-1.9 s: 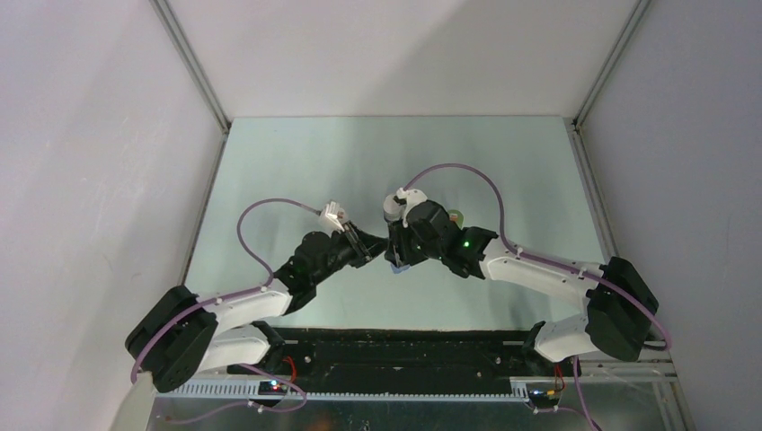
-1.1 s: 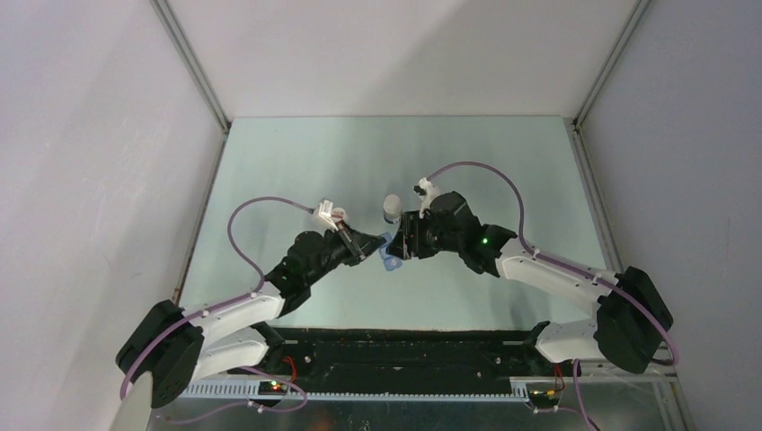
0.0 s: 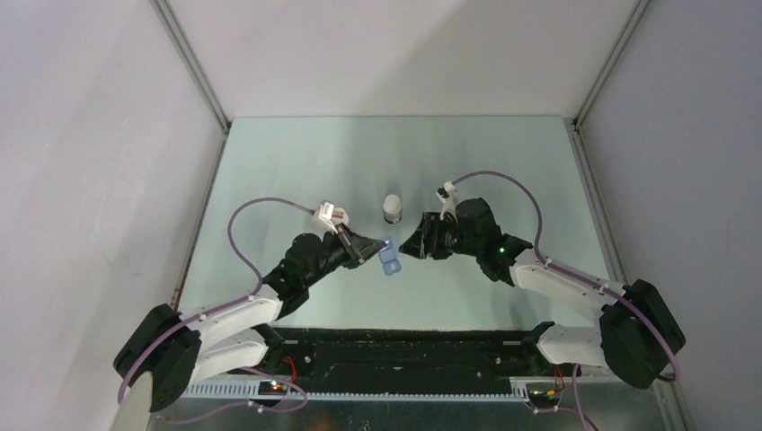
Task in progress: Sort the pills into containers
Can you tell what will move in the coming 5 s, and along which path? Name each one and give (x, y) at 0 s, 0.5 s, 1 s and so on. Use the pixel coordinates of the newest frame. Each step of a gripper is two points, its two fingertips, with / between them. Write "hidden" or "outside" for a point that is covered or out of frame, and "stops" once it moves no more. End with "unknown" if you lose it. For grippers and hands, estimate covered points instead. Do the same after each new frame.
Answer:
blue pill organizer: (389, 257) (391, 261) (394, 263) (407, 269) stops
green pill bottle: hidden hidden hidden hidden hidden hidden hidden (438, 224) (415, 235) (401, 237) (400, 238)
robot's left gripper: (382, 243)/(382, 243) (385, 247)/(385, 247) (380, 248)/(391, 246) (361, 244)/(380, 242) (346, 237)/(367, 235) (339, 230)/(361, 229) (338, 231)/(361, 230) (342, 228)/(369, 229) (382, 206)/(402, 224) (397, 232)/(406, 254) (401, 240)/(407, 253)
robot's right gripper: (401, 248)/(414, 247) (401, 250)/(404, 250) (407, 254)/(407, 254) (420, 261)/(420, 261) (420, 251)/(440, 254) (446, 226)/(473, 229) (442, 221)/(463, 220) (444, 217)/(460, 216) (418, 222)/(430, 222) (406, 229)/(415, 225) (401, 231)/(414, 226)

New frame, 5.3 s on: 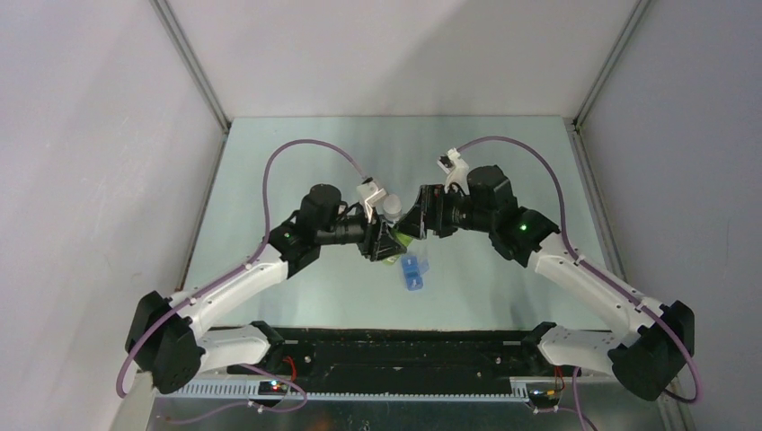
robot's left gripper: (398, 236)/(406, 248) (396, 230)/(405, 240) (397, 227)/(406, 237) (405, 234)/(410, 246) (395, 224)/(406, 237) (396, 227)/(406, 240) (399, 232)/(407, 245) (403, 232)/(411, 246) (397, 217)/(408, 230) (397, 219)/(408, 232) (401, 234)/(409, 248)
robot's right gripper: (396, 226)/(417, 222) (397, 218)/(415, 220) (402, 210)/(412, 212) (413, 221)/(417, 217) (407, 212)/(429, 214) (403, 214)/(420, 220) (407, 220)/(414, 220) (403, 216)/(423, 215) (396, 212)/(414, 218) (405, 205)/(413, 209) (409, 226)/(414, 222)

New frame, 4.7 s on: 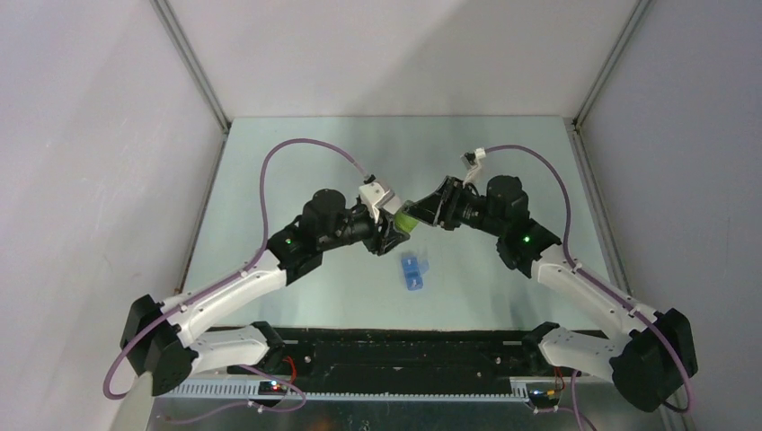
green bottle cap: (410, 210) (408, 220) (401, 214) (405, 220) (406, 223) (407, 225) (410, 223) (412, 215) stops
robot's left gripper: (399, 221)/(409, 234) (396, 233)/(405, 247) (389, 227)/(399, 241) (393, 235)/(401, 249) (392, 237)/(401, 250) (390, 237)/(400, 250) (396, 237)/(405, 250) (402, 219)/(411, 232) (404, 219)/(413, 232) (401, 220)/(410, 233) (402, 226)/(408, 238)
robot's right gripper: (405, 210)/(414, 211) (404, 221)/(421, 217) (401, 217)/(409, 220) (409, 229)/(413, 225) (407, 222)/(426, 222) (400, 223)/(417, 229) (407, 225)/(415, 224) (418, 206)/(436, 202) (409, 202)/(424, 208) (410, 204)/(419, 208) (405, 215)/(415, 208)

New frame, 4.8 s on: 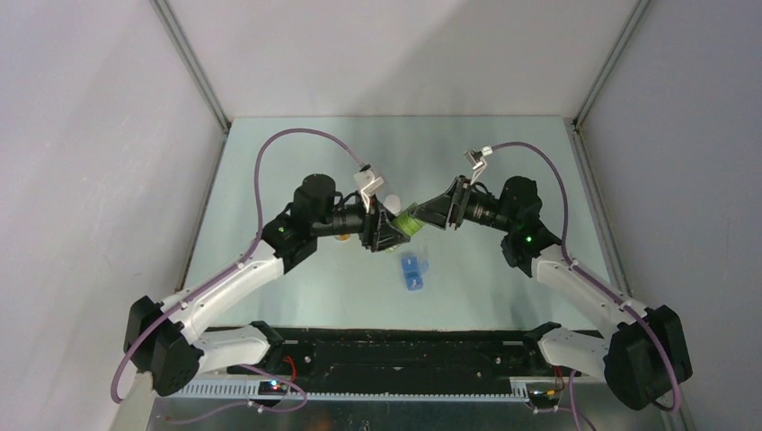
robot's right gripper: (410, 212)/(414, 209) (401, 206)/(416, 212) (402, 211)/(409, 212) (410, 212)/(425, 210) (404, 212)/(418, 218) (408, 214)/(414, 214) (416, 220)/(418, 212) (419, 222)/(420, 213) (421, 228)/(422, 217) (400, 226)/(419, 217) (406, 212)/(418, 216)

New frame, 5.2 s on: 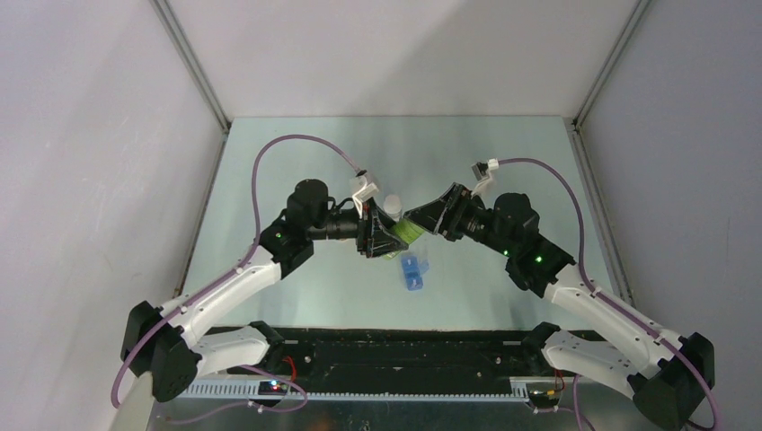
green pill bottle: (404, 235) (402, 235) (402, 237) (401, 233) (394, 222) (394, 221) (394, 224) (397, 227) (398, 239) (399, 251) (400, 262)
green bottle cap: (413, 220) (413, 218) (415, 221) (413, 217) (405, 208) (406, 206) (409, 205) (425, 197) hidden hidden hidden
robot's left gripper: (403, 231)/(407, 243) (402, 231)/(407, 243) (403, 233)/(406, 247) (400, 230)/(405, 244) (393, 219)/(401, 231) (391, 221)/(399, 233) (390, 222)/(399, 234) (394, 225)/(401, 236) (389, 228)/(396, 241) (388, 235)/(396, 249) (394, 258)/(400, 274)
robot's right gripper: (405, 214)/(417, 217) (406, 216)/(415, 219) (411, 225)/(416, 219) (405, 217)/(413, 204) (399, 206)/(410, 212) (399, 199)/(411, 206) (400, 206)/(408, 210) (424, 200)/(428, 195) (441, 190)/(450, 191) (466, 230)/(481, 236) (464, 247)/(480, 252)

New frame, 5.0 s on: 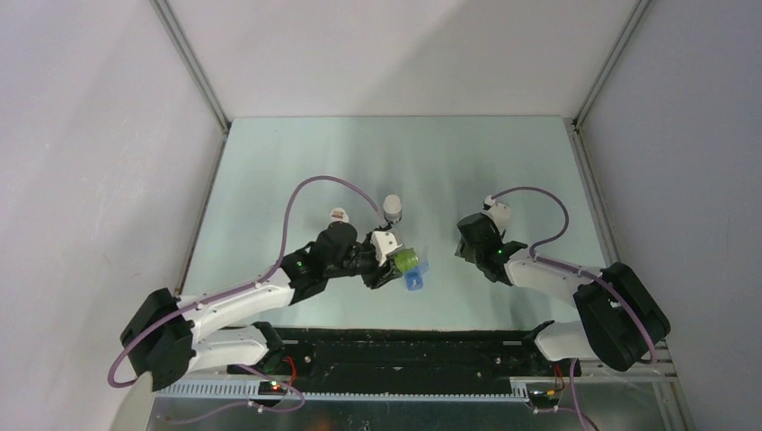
green pill bottle: (400, 262) (397, 267) (396, 266) hidden hidden hidden hidden hidden hidden hidden (388, 225)
robot's left gripper: (395, 257)/(402, 273) (389, 262)/(396, 277) (386, 262)/(393, 278) (390, 262)/(395, 278) (390, 261)/(394, 277) (393, 263)/(396, 279) (395, 261)/(397, 278) (396, 262)/(397, 280) (395, 262)/(397, 279) (389, 260)/(393, 277) (380, 233)/(390, 248)
robot's right gripper: (464, 246)/(479, 250) (464, 247)/(486, 255) (466, 240)/(488, 249) (469, 239)/(490, 249) (470, 240)/(491, 249) (471, 240)/(491, 250) (471, 241)/(491, 250) (470, 242)/(489, 251) (469, 243)/(488, 252) (468, 244)/(487, 253) (465, 244)/(494, 256)

